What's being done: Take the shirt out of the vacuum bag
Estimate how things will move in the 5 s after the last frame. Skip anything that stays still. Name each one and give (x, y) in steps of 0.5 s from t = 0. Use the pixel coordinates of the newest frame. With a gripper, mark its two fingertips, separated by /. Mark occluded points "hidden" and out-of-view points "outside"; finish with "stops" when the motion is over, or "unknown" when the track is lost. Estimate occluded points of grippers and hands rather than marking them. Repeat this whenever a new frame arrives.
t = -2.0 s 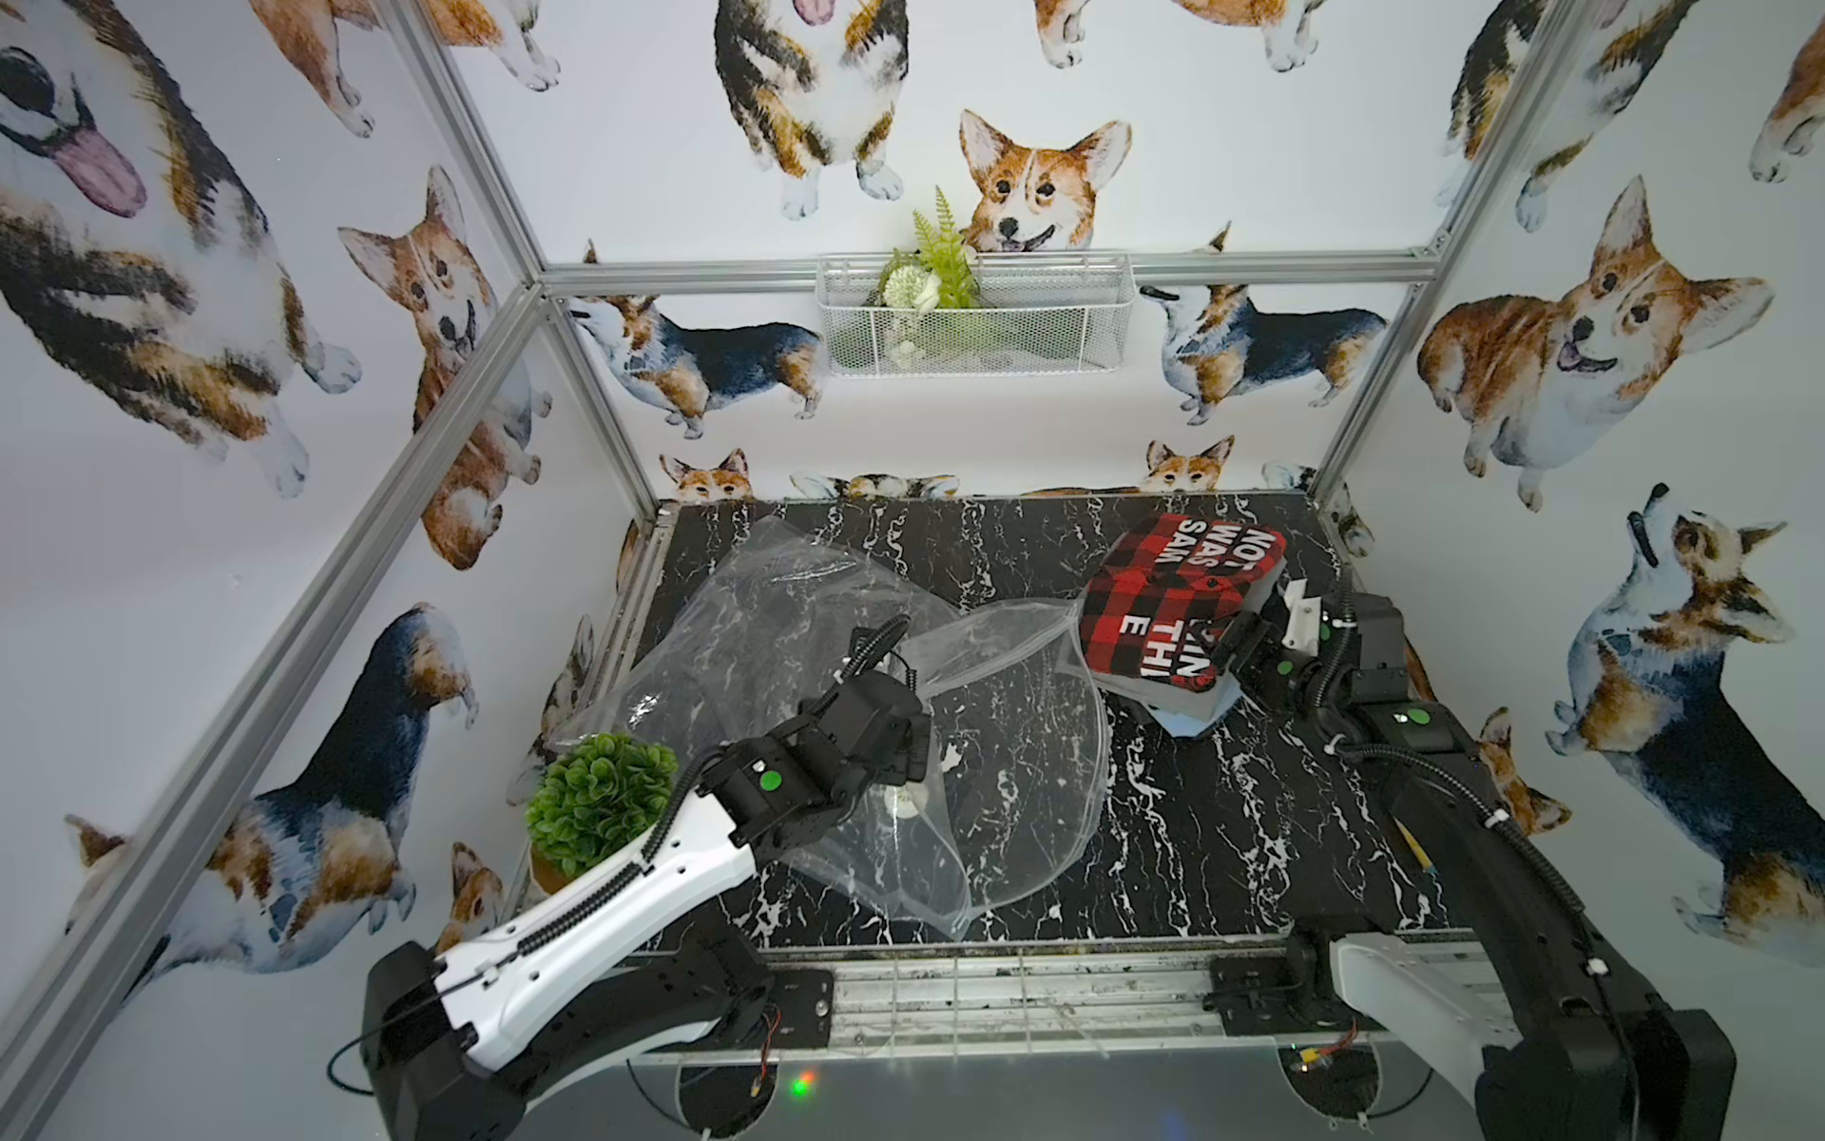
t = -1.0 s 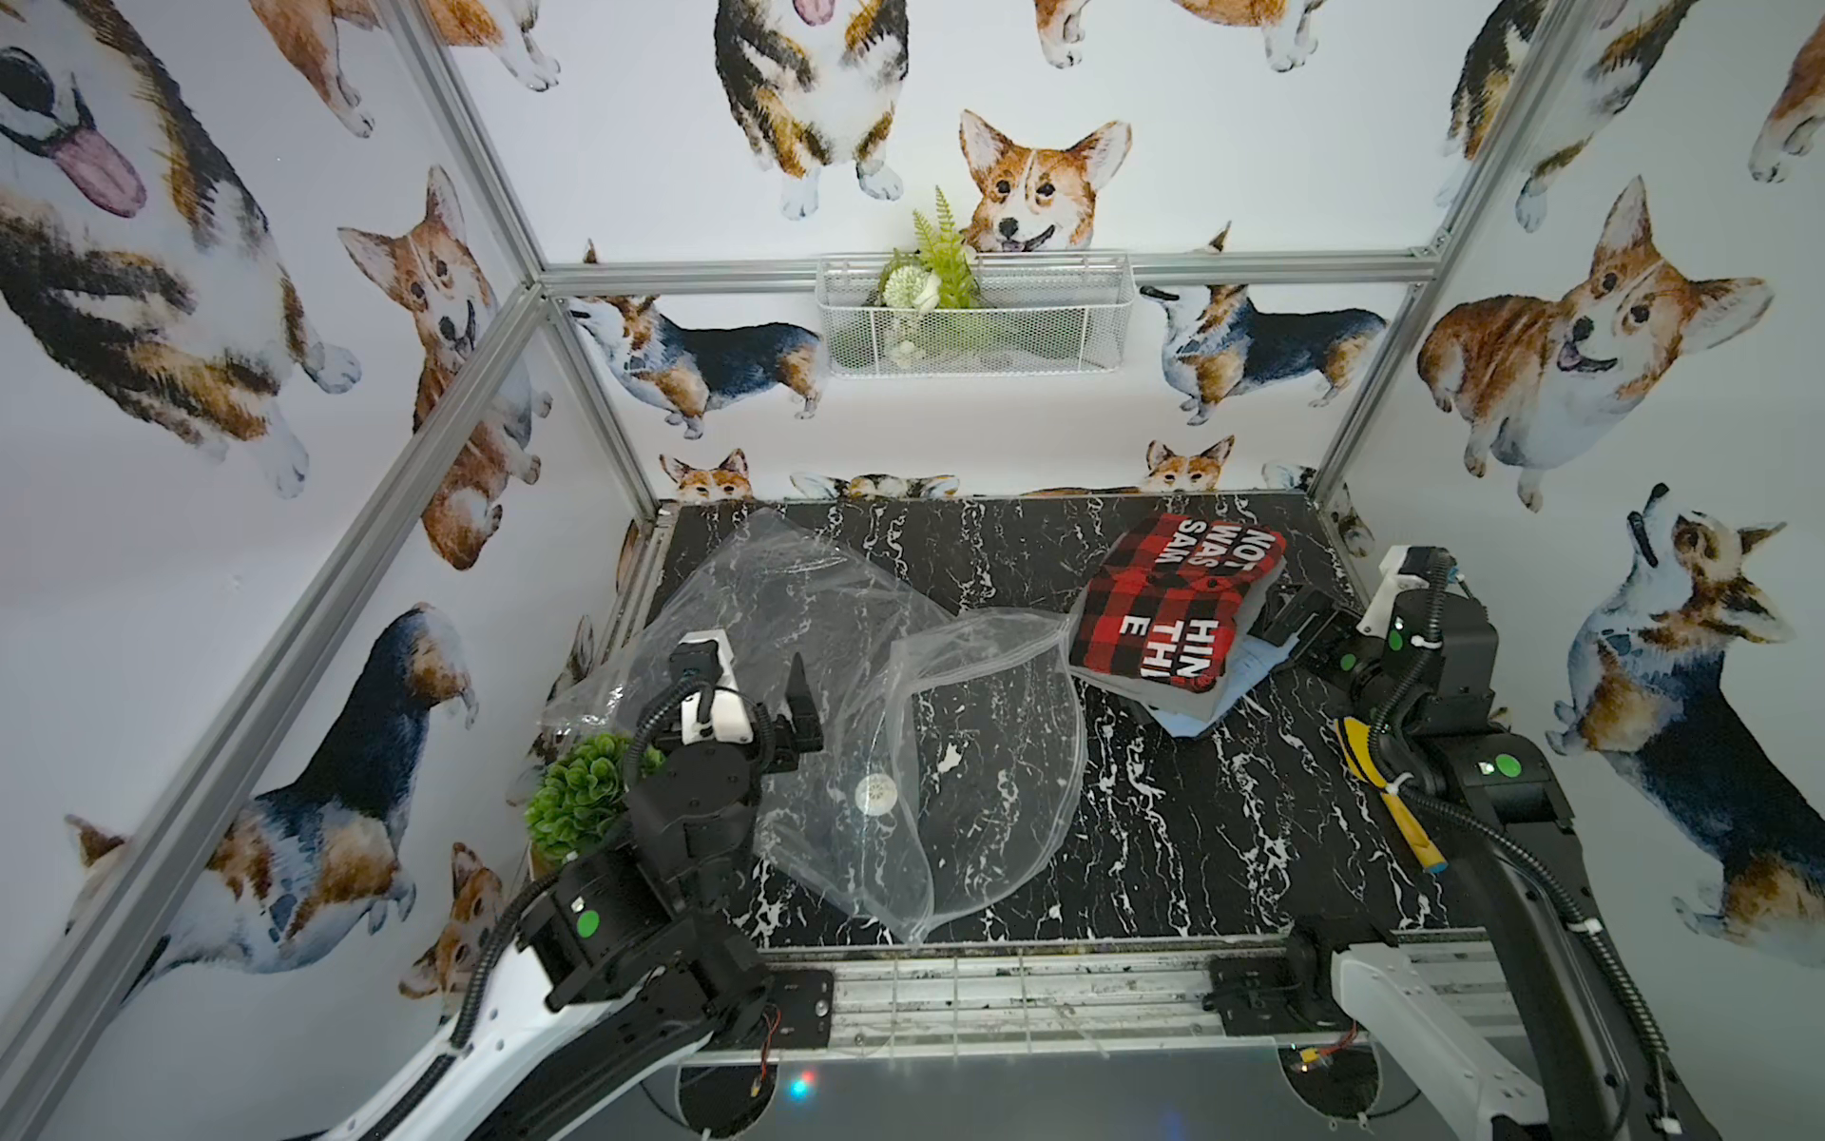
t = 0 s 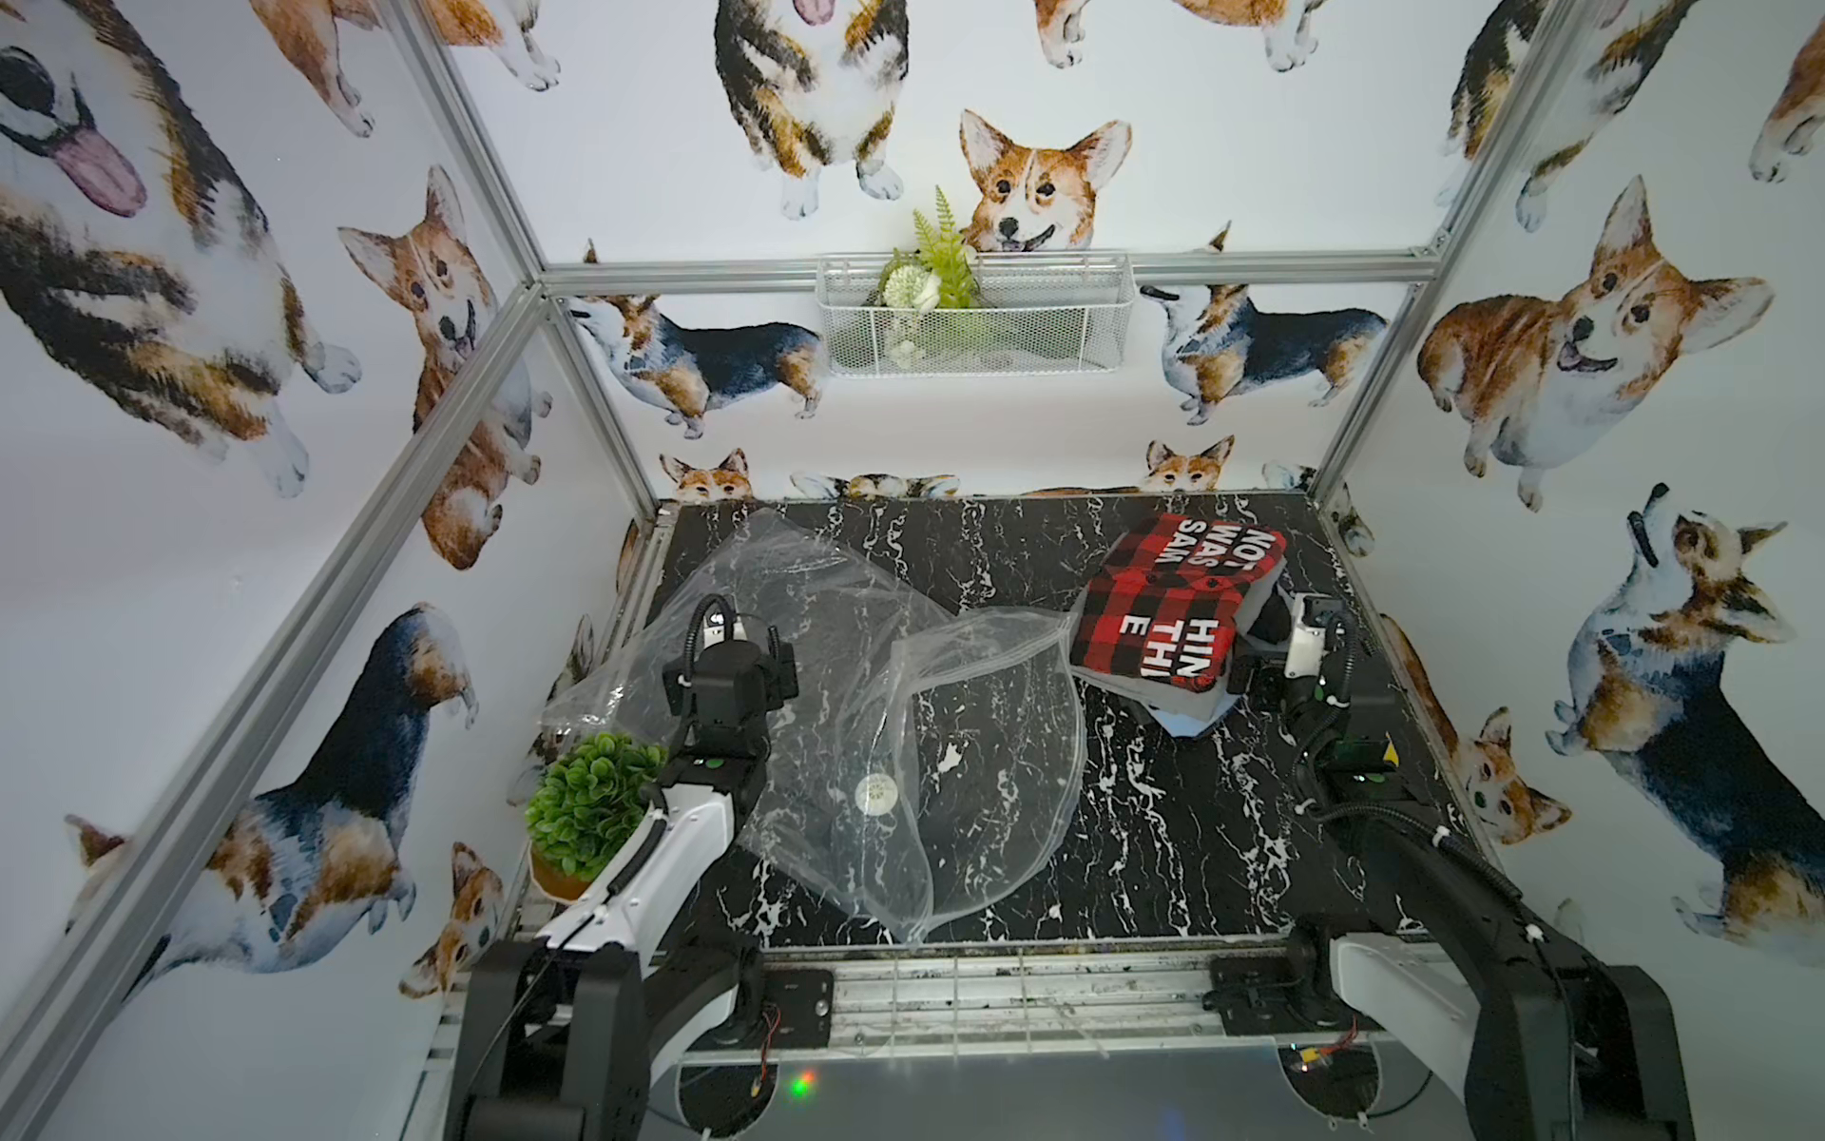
robot's left gripper: (689, 655)/(768, 642) (701, 670)/(776, 659) (728, 668)/(798, 661) stops
robot's right gripper: (1239, 638)/(1315, 642) (1214, 661)/(1283, 662) stops

